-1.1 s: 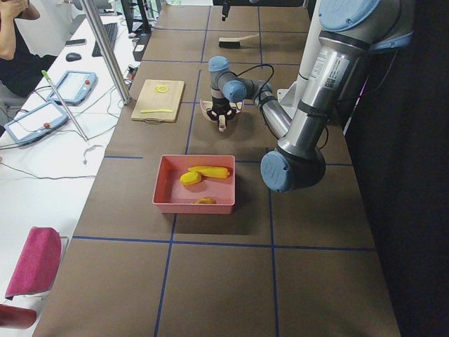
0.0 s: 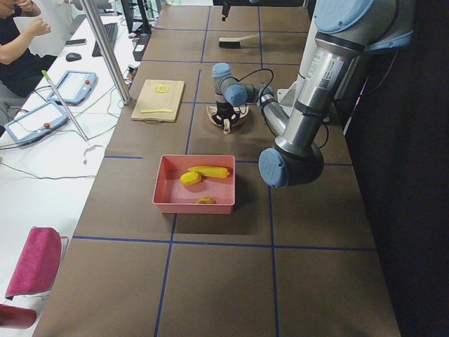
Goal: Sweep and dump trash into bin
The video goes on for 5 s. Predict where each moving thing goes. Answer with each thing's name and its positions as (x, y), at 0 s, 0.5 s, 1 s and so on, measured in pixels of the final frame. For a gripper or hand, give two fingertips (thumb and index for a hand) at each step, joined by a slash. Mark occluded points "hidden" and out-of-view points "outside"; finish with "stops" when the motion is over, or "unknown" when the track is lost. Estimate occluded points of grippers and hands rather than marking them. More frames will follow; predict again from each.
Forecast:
human hand on the left: (44, 22)/(50, 27) (45, 32)/(50, 36) (46, 41)/(51, 45) (48, 50)/(54, 54) (58, 58)/(64, 62) stops
human hand on the right: (22, 7)/(18, 3) (31, 21)/(30, 21) (39, 35)/(43, 40) (47, 48)/(54, 55) (54, 56)/(60, 60) stops
robot's left gripper: (226, 129)/(232, 129) (221, 127)/(236, 127) (212, 124)/(230, 123) (198, 120)/(217, 118) (175, 119)/(192, 112) (176, 154)/(188, 141) (177, 203)/(186, 184) (177, 230)/(184, 207) (182, 235)/(185, 212) (187, 240)/(190, 216) (197, 241)/(198, 217)
robot's right gripper: (224, 20)/(227, 17) (224, 21)/(227, 17) (224, 20)/(227, 17) (224, 20)/(226, 16) (223, 20)/(226, 16) (223, 20)/(225, 16) (222, 15)/(224, 12) (222, 7)/(224, 4) (229, 1)/outside outside outside

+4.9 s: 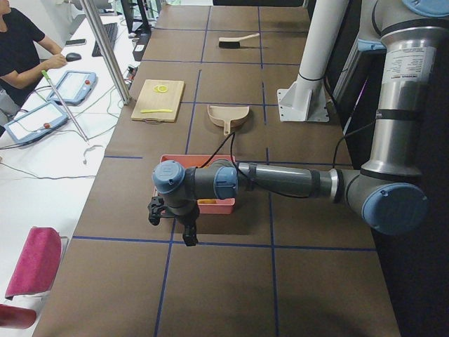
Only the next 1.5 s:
robot's left gripper: (195, 242)/(197, 218) (201, 248)/(202, 222) (204, 252)/(204, 226) (203, 255)/(204, 230)

